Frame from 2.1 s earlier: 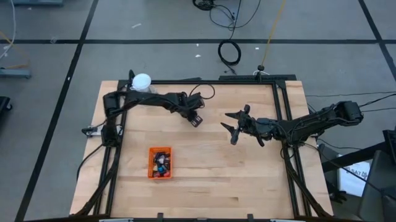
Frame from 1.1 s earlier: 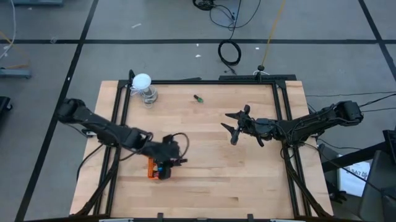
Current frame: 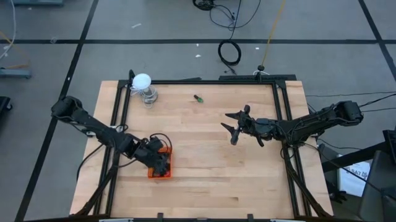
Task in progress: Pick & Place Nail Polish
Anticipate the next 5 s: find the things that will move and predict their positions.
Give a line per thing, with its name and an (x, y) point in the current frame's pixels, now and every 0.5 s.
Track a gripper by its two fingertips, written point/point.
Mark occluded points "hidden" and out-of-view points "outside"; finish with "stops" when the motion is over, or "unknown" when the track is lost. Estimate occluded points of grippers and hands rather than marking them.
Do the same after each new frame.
robot's left gripper: (160, 154)/(165, 161) (163, 146)/(169, 156) (185, 117)/(190, 127) (181, 100)/(185, 110) (173, 103)/(178, 112) (172, 102)/(177, 112) (171, 103)/(176, 111) (170, 103)/(176, 112) (172, 109)/(179, 115) (183, 114)/(187, 121) (185, 114)/(189, 122)
robot's right gripper: (221, 122)/(224, 114) (221, 122)/(224, 114) (221, 121)/(225, 114) (205, 107)/(208, 100) (198, 102)/(201, 96) (200, 104)/(202, 100) (203, 103)/(204, 101) (202, 108)/(202, 106) (192, 119)/(192, 116) (191, 121)/(191, 118) (187, 120)/(187, 117)

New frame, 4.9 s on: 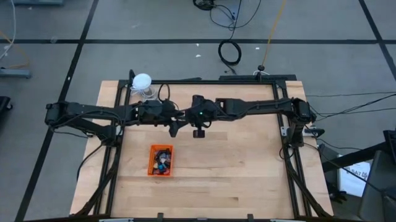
robot's left gripper: (185, 114)/(189, 122) (187, 118)/(188, 120) (181, 117)/(182, 118) (174, 134)/(174, 135) (161, 156)/(162, 158) (163, 155)/(164, 159) (163, 156)/(165, 160) (164, 152)/(166, 160) (163, 145)/(160, 156) (151, 128)/(148, 142) (149, 123)/(148, 136)
robot's right gripper: (187, 119)/(187, 116) (187, 121)/(187, 118) (197, 121)/(198, 116) (212, 122)/(212, 117) (225, 122)/(225, 116) (227, 122)/(227, 117) (227, 123)/(227, 118) (228, 123)/(228, 118) (238, 119)/(239, 114) (242, 122)/(243, 118) (248, 120)/(249, 116)

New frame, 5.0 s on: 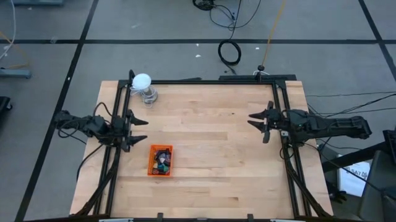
robot's left gripper: (149, 123)/(148, 136) (151, 125)/(150, 138) (154, 129)/(151, 142) (154, 129)/(152, 142) (154, 129)/(152, 142) (154, 129)/(152, 142) (154, 129)/(152, 142) (154, 130)/(152, 142) (154, 132)/(151, 145) stops
robot's right gripper: (248, 120)/(249, 116) (250, 120)/(250, 116) (251, 120)/(251, 116) (250, 123)/(251, 118) (250, 125)/(250, 121) stops

